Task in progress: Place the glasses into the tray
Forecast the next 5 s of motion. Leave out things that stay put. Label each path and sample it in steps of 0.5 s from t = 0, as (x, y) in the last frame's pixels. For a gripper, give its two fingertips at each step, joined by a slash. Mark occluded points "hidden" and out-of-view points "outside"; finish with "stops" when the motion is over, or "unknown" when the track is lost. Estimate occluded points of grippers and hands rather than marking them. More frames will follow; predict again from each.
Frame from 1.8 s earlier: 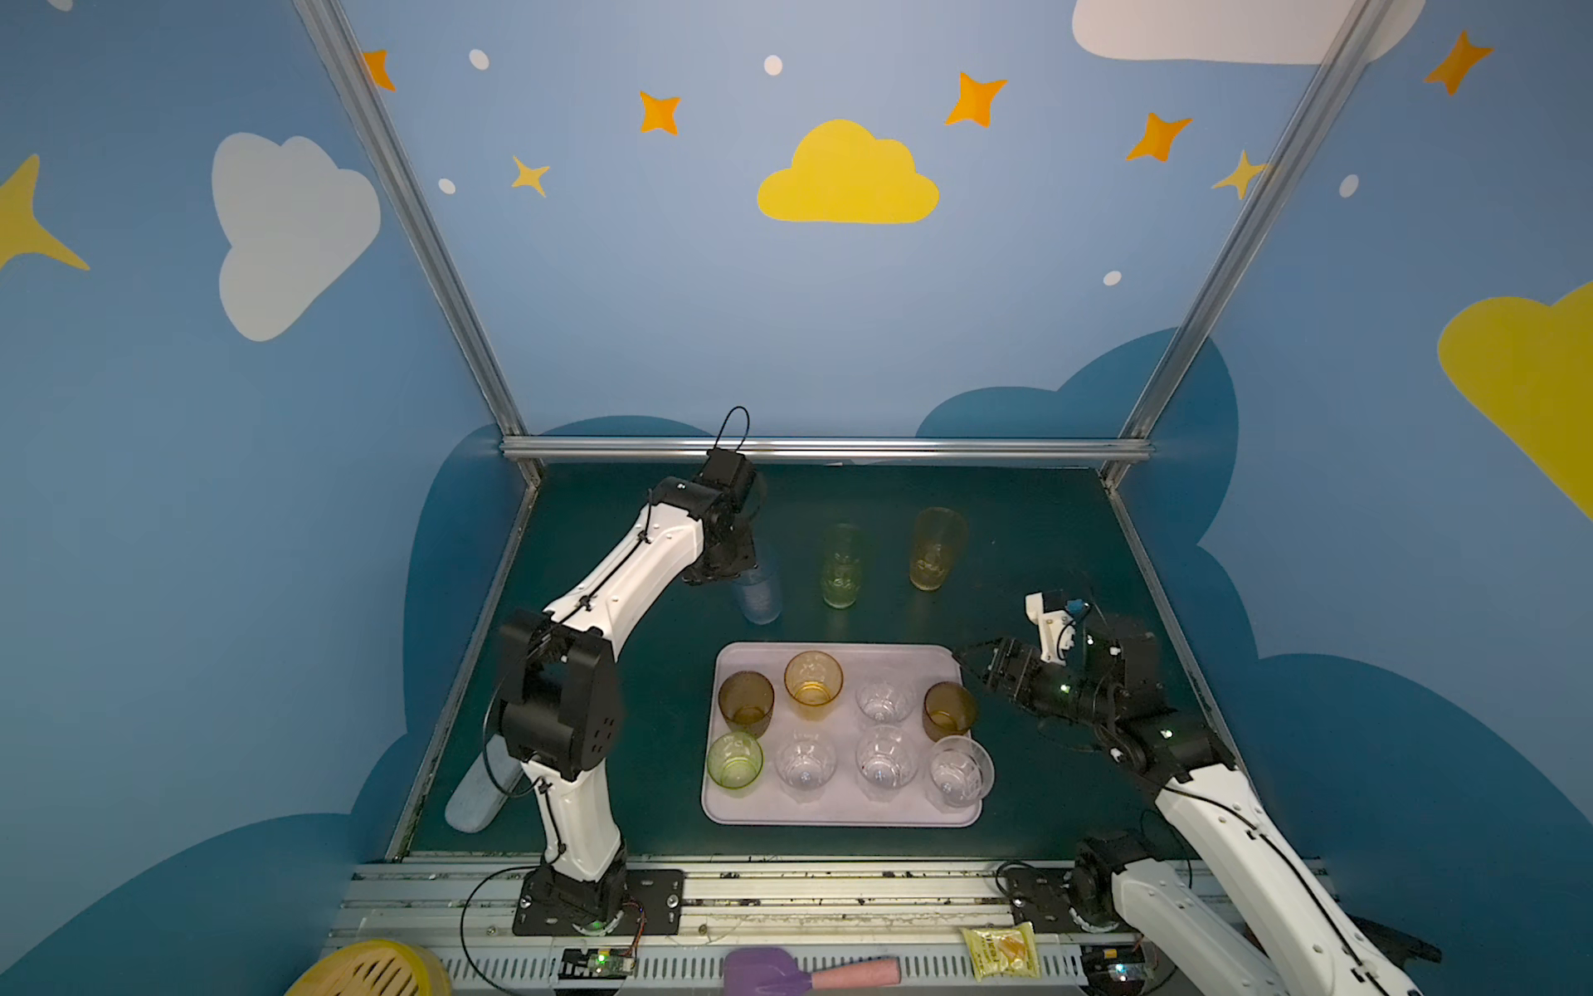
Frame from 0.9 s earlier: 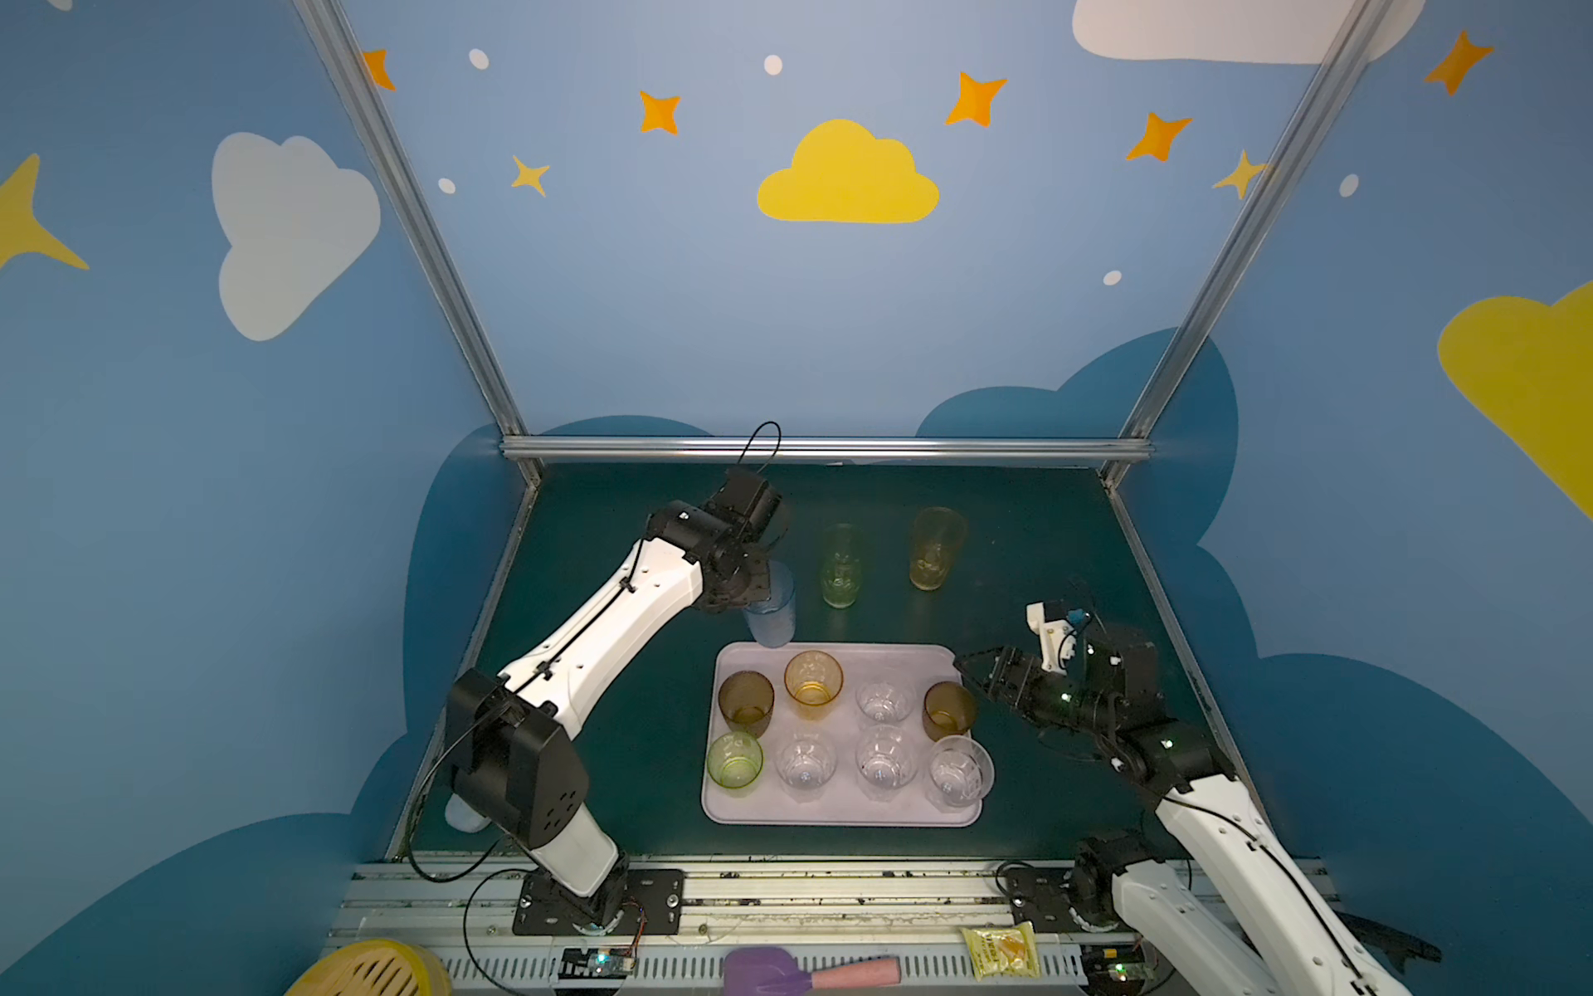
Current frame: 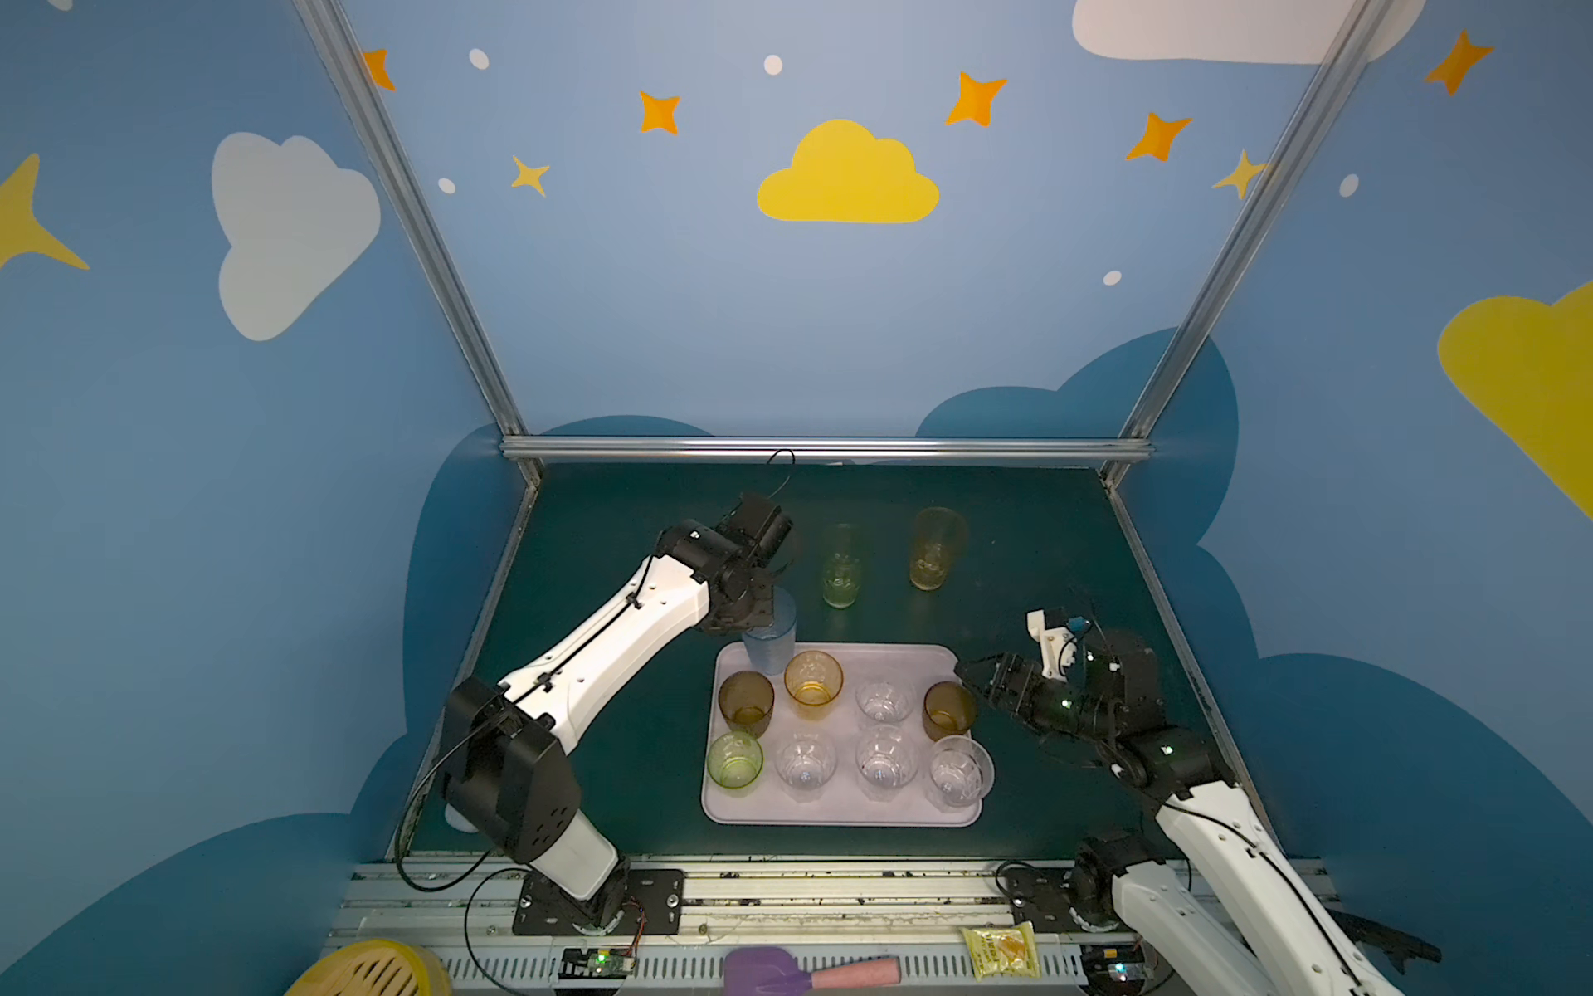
robot's left gripper: (739, 614)/(740, 614) (736, 628)/(737, 628) (738, 629)/(739, 629) (741, 633)/(742, 633) (735, 633)/(750, 634) (727, 617)/(752, 618) (720, 603)/(754, 604) (668, 592)/(738, 593) (667, 638)/(731, 636) (694, 649)/(748, 642) (683, 641)/(736, 634)
robot's right gripper: (959, 666)/(986, 685) (959, 670)/(986, 688) (959, 672)/(986, 690) (958, 676)/(986, 696) (958, 682)/(985, 702) (958, 682)/(985, 703) (959, 684)/(987, 705) (968, 677)/(997, 698) (973, 623)/(1008, 646) (975, 547)/(1007, 567) (977, 527)/(996, 537)

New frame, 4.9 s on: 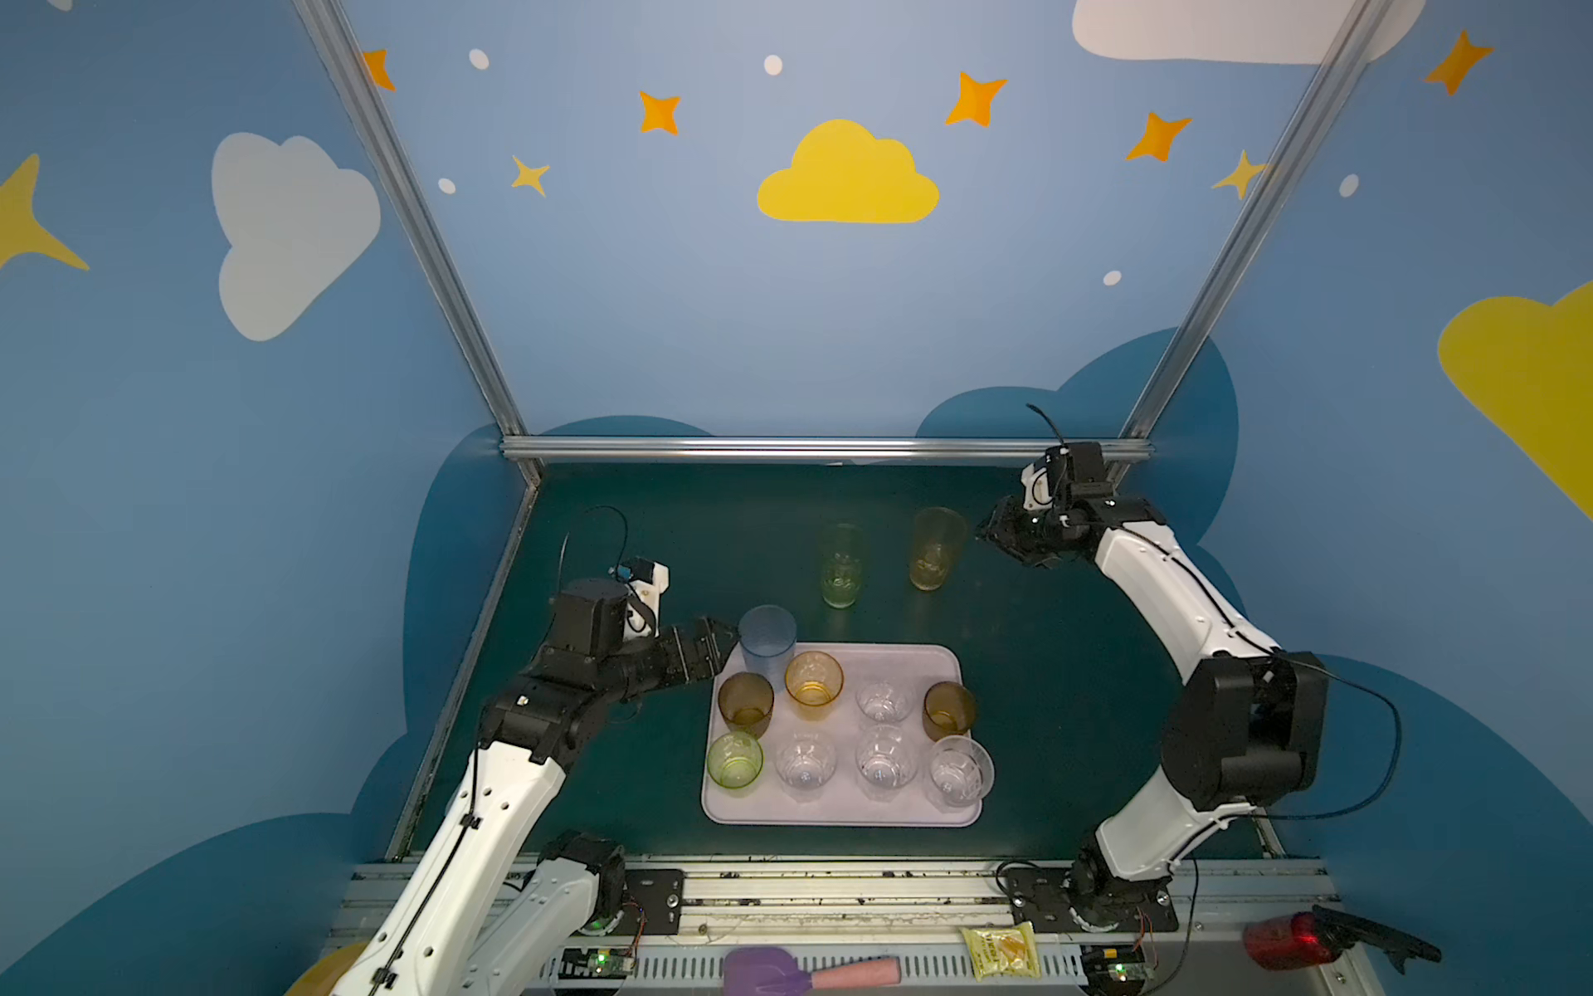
tall amber glass: (933, 548) (933, 548) (933, 548) (933, 548) (933, 548) (936, 551) (939, 554) (950, 554) (954, 556) (941, 564) (908, 588)
robot's right gripper: (977, 529)/(997, 540) (970, 533)/(983, 541) (965, 531)/(977, 538) (957, 525)/(969, 530) (957, 533)/(966, 536) (961, 533)/(964, 534) (970, 545)/(970, 545) (984, 546)/(984, 546) (994, 553)/(994, 553) (977, 560)/(978, 560) (944, 579)/(944, 579)

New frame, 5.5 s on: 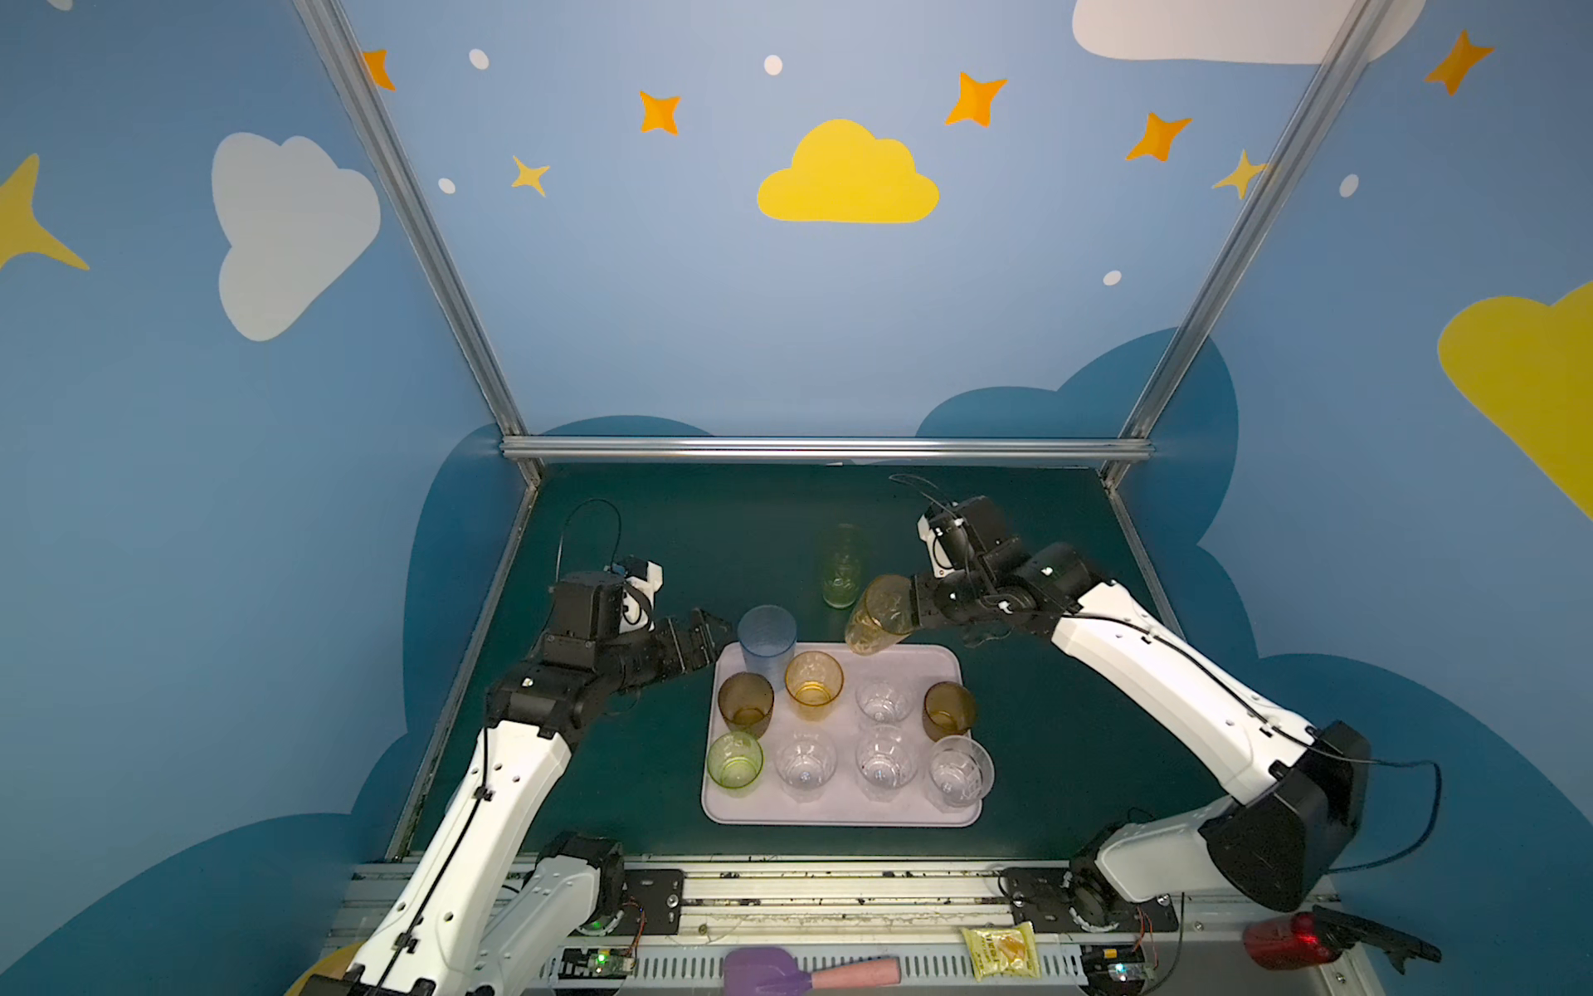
tall amber glass: (881, 613) (866, 630) (861, 635) (851, 637) (842, 636) stops
robot's right gripper: (917, 600)/(917, 600) (898, 618)/(898, 618) (889, 621)/(889, 621) (880, 625)/(880, 625) (869, 623)/(869, 623) (865, 621)/(865, 621) (854, 625)/(871, 622) (846, 623)/(885, 616) (853, 599)/(898, 593) (881, 569)/(923, 570) (883, 546)/(915, 551)

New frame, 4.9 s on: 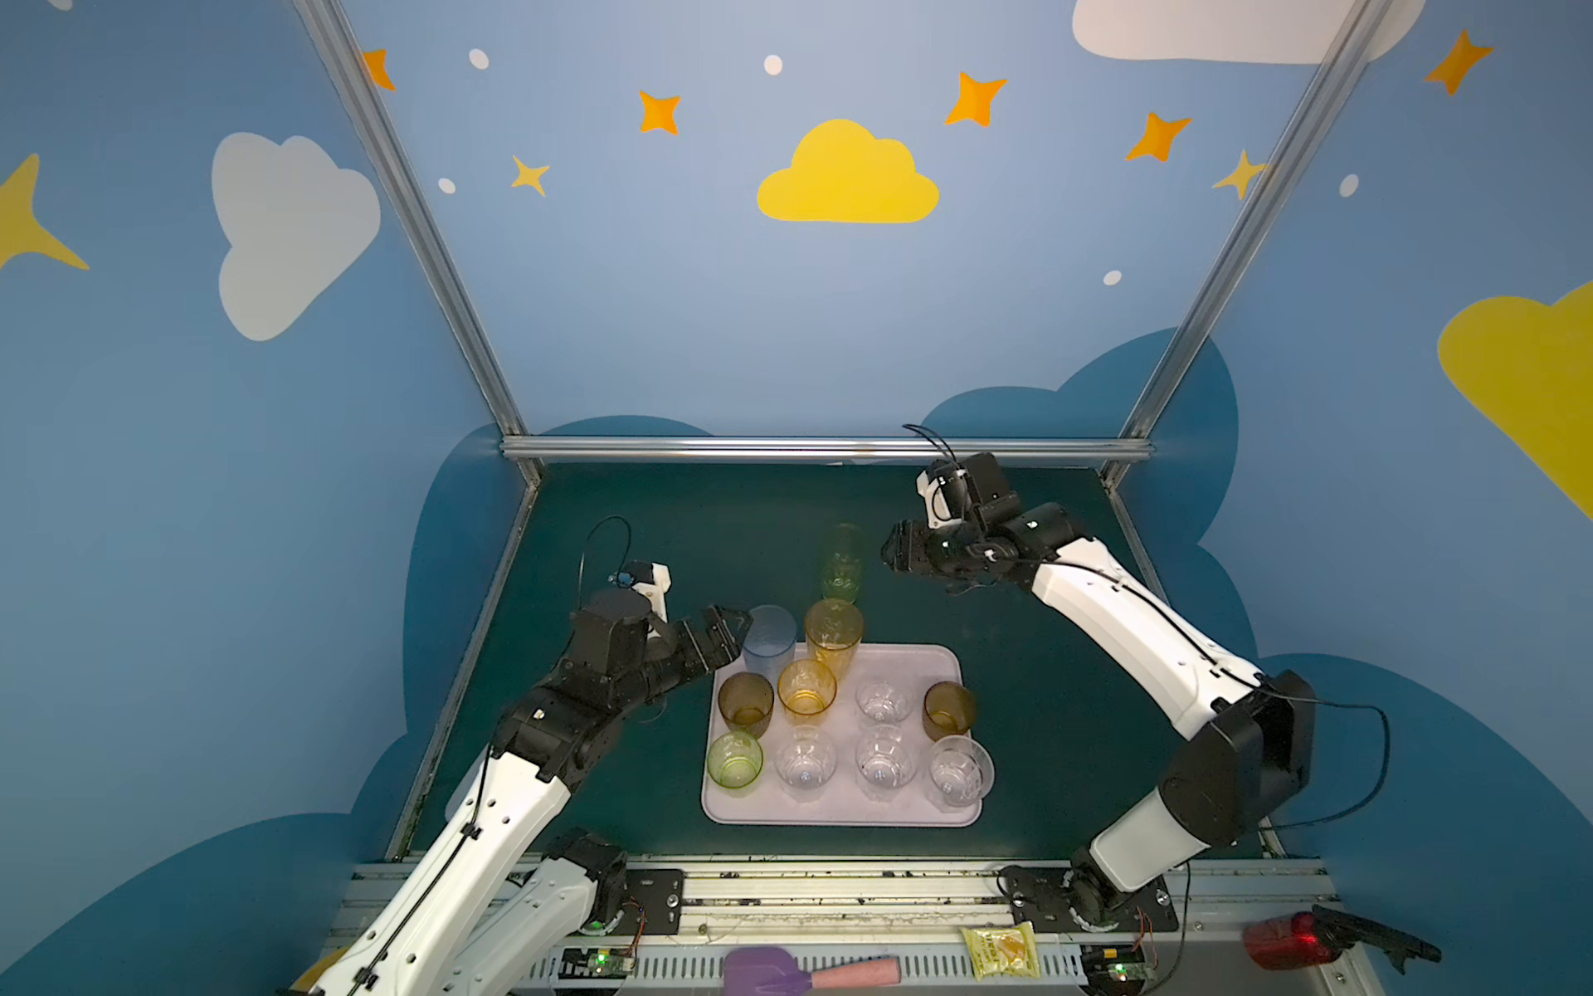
tall green glass: (841, 565) (841, 565) (841, 565) (845, 565) (846, 567) (845, 568) (850, 569) (867, 567) (896, 571) (913, 590) (912, 606)
robot's left gripper: (700, 638)/(751, 619) (708, 633)/(759, 615) (708, 632)/(758, 615) (707, 632)/(758, 615) (706, 631)/(759, 616) (707, 632)/(759, 616) (704, 631)/(757, 615) (702, 632)/(755, 615) (711, 634)/(762, 617) (731, 641)/(783, 627) (733, 644)/(787, 632)
robot's right gripper: (883, 552)/(918, 556) (877, 530)/(900, 534) (867, 539)/(885, 542) (867, 547)/(880, 550) (872, 545)/(877, 546) (876, 547)/(876, 547) (881, 547)/(881, 547) (900, 558)/(900, 558) (933, 560)/(933, 560) (953, 581)/(953, 581) (948, 595)/(948, 595)

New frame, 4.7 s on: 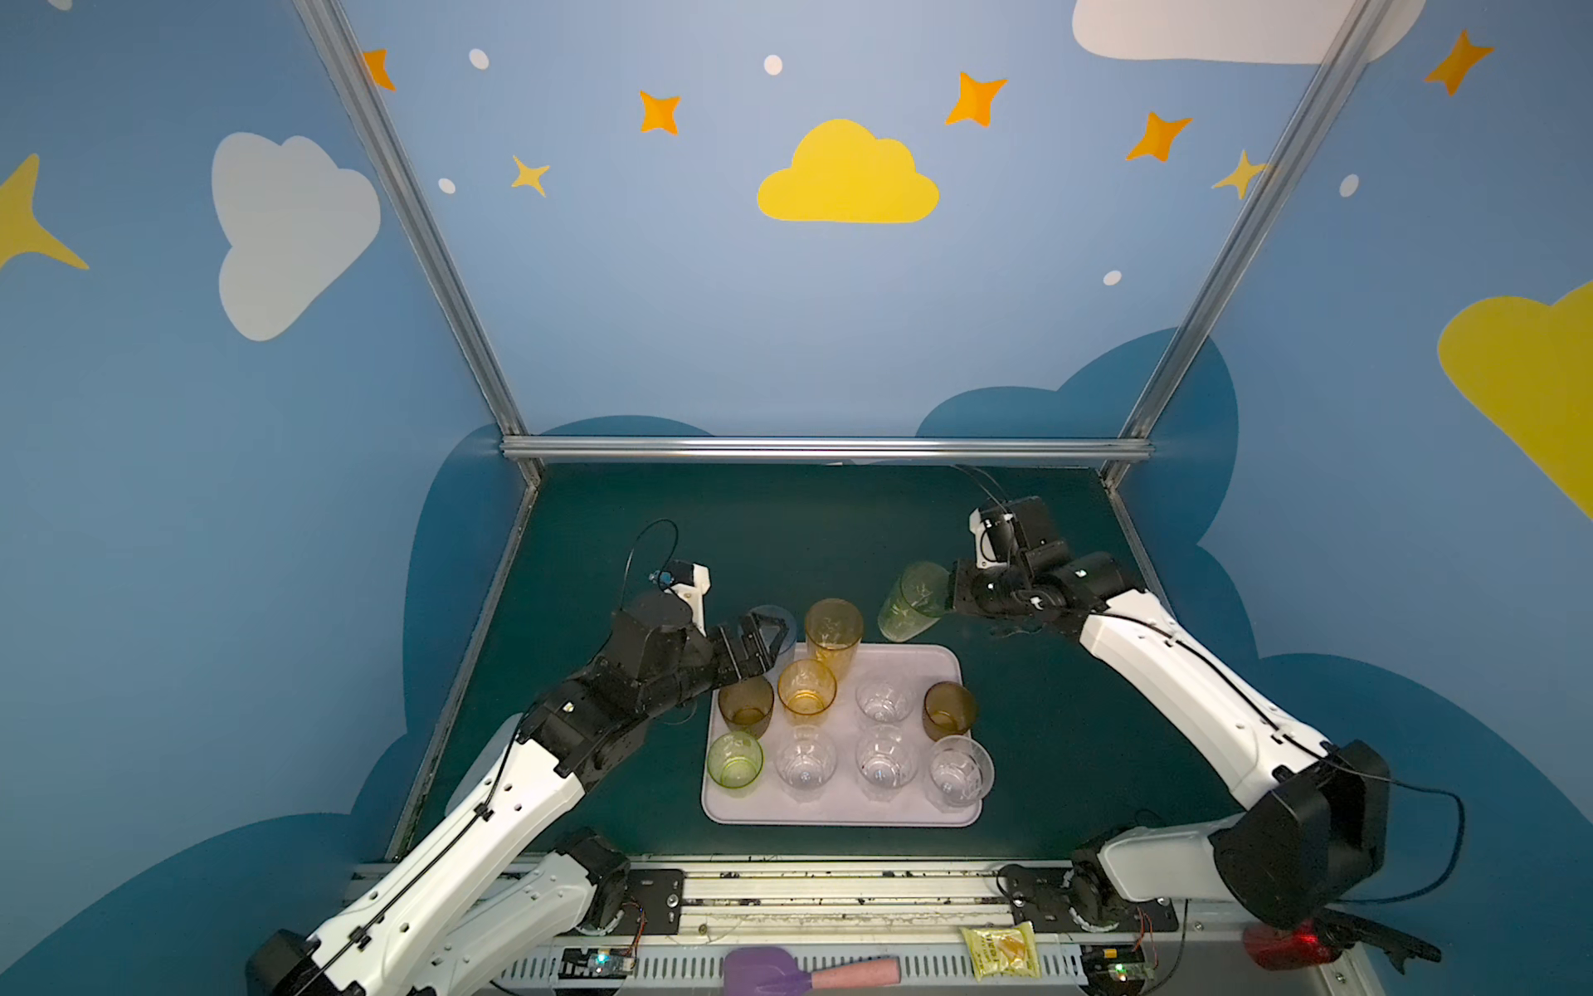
tall green glass: (916, 600) (911, 612) (908, 628) stops
robot's left gripper: (733, 640)/(786, 628) (732, 644)/(786, 632) (731, 644)/(785, 631) (731, 645)/(785, 632) (731, 645)/(786, 632) (729, 645)/(784, 632) (723, 643)/(780, 630) (675, 623)/(736, 604) (599, 617)/(659, 586) (580, 612)/(640, 589) (584, 615)/(645, 602)
robot's right gripper: (952, 589)/(952, 589) (946, 601)/(946, 601) (944, 618)/(944, 618) (941, 624)/(941, 624) (942, 629)/(943, 629) (932, 629)/(949, 630) (918, 615)/(961, 618) (952, 584)/(1005, 593) (1009, 579)/(1063, 595) (1059, 591)/(1113, 613) (1062, 598)/(1111, 621)

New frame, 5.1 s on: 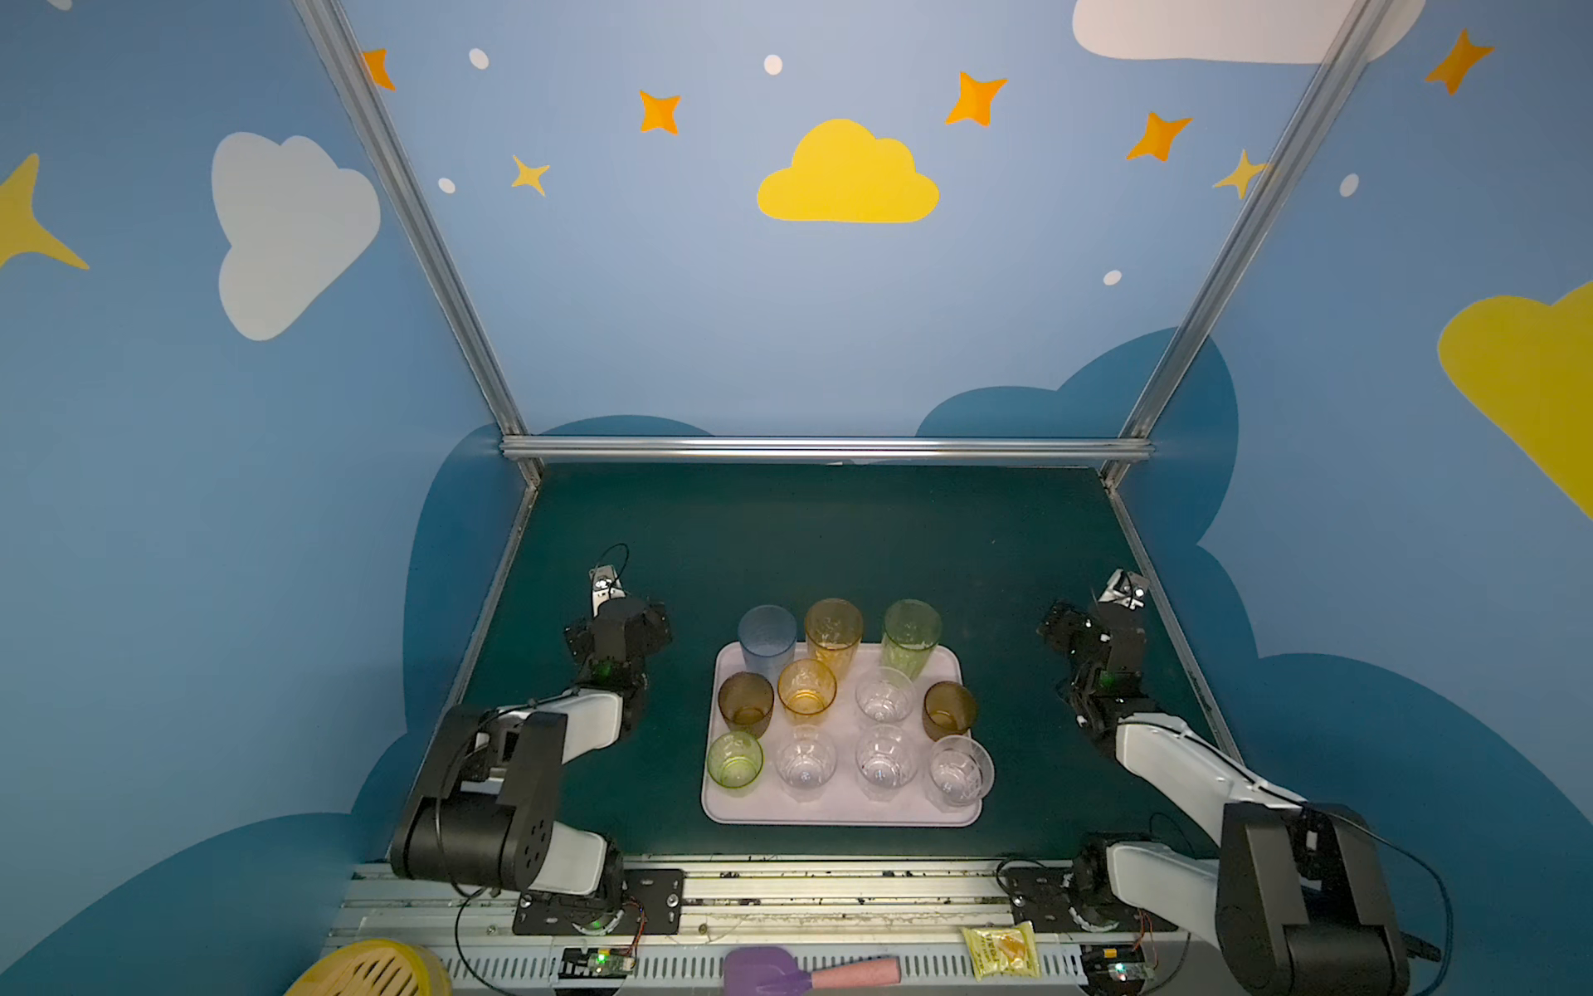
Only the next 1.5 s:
robot's right gripper: (1063, 598)/(1113, 620) (1061, 610)/(1112, 629) (1042, 604)/(1094, 616) (1026, 604)/(1077, 611)

